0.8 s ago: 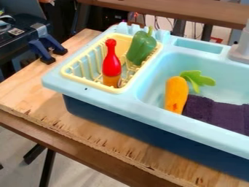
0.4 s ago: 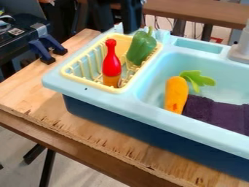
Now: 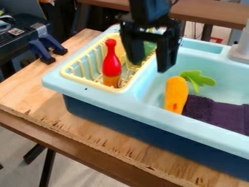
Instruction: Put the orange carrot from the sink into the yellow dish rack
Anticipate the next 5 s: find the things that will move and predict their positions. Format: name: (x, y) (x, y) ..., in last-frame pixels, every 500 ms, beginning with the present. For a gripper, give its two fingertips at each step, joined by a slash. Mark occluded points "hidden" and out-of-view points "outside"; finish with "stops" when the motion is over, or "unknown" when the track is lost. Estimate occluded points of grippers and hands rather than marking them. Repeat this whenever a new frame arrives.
orange carrot with green leaves: (180, 94) (180, 94) (180, 94) (181, 95) (182, 96) (168, 72) (137, 37) (120, 27) (112, 32) (105, 39) (104, 49)
black robot gripper: (137, 63)/(164, 71) (150, 73)/(177, 81) (159, 82)/(185, 90) (162, 92)/(183, 99) (165, 101)/(181, 107) (151, 72)/(164, 76) (122, 32)/(134, 34) (106, 21)/(116, 23) (97, 30)/(108, 32) (90, 39)/(100, 41) (89, 48)/(98, 50)

